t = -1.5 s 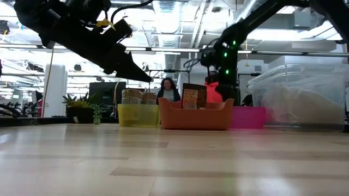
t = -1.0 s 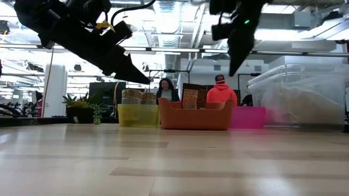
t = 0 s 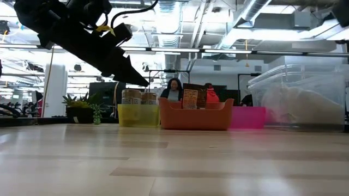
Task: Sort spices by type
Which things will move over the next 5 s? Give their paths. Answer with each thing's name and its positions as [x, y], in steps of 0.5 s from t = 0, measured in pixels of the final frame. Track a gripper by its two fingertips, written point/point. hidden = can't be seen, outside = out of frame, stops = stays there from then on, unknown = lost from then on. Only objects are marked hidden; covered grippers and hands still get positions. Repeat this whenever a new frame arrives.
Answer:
small spice jar with orange-brown label: hidden hidden hidden [322, 91] [287, 94] [252, 97] hidden hidden hidden hidden hidden
robot's right gripper: outside outside outside [344, 94]/[329, 97] [262, 85]/[257, 86] [241, 94]/[238, 92] [245, 104]/[241, 102] [246, 108]/[241, 107] [244, 105]/[235, 103] [248, 109]/[243, 106] [246, 110]/[240, 106]

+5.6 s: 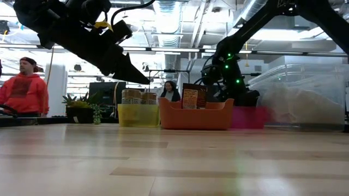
small spice jar with orange-brown label: hidden hidden hidden hidden hidden [227, 82] [213, 65] [209, 57] [203, 52] [197, 47] [192, 46]
robot's left gripper: [146, 81]/[149, 83] [146, 81]/[149, 83] [146, 82]/[148, 84] [145, 83]/[148, 85] [145, 83]/[148, 85] [149, 77]/[152, 77] [169, 49]/[173, 44] [189, 46]/[195, 39] [196, 45]/[203, 35] [197, 44]/[203, 35] [197, 44]/[202, 37]
robot's right gripper: [253, 119]/[243, 115] [252, 123]/[243, 120] [252, 116]/[245, 113] [251, 124]/[244, 122] [253, 123]/[248, 121] [241, 95]/[237, 93] [219, 75]/[217, 74] [216, 68]/[216, 69] [214, 64]/[213, 65] [208, 62]/[208, 64] [204, 53]/[204, 55]

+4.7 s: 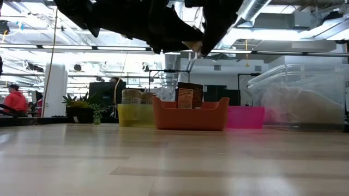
small spice jar with orange-brown label: [194, 45] [191, 47] [188, 50] [181, 28] [174, 9] [168, 1] hidden hidden hidden hidden hidden
robot's left gripper: [197, 46]/[202, 38] [198, 44]/[201, 38] [190, 51]/[194, 44] [182, 37]/[182, 25] [177, 10]/outside outside outside outside [178, 31]/[174, 7] [160, 65]/[165, 53] [154, 68]/[159, 61]
robot's right gripper: [204, 55]/[204, 57] [205, 53]/[205, 56] [222, 41]/[218, 46] [194, 34]/[195, 30] [185, 4]/outside outside outside outside [191, 12]/[194, 9] [221, 82]/[226, 81] [234, 115]/[237, 113]

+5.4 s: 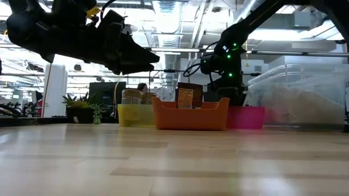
robot's left gripper: [154, 67]/[159, 60] [138, 55]/[140, 46] [112, 44]/[108, 34] [97, 52]/[90, 42] [91, 52]/[84, 43] [94, 53]/[90, 48] [93, 57]/[91, 53] stops
robot's right gripper: [233, 117]/[239, 114] [219, 78]/[226, 79] [235, 42]/[239, 51] [259, 35]/[260, 46] [276, 40]/[271, 54] [279, 35]/[269, 49] [275, 43]/[268, 55] stops

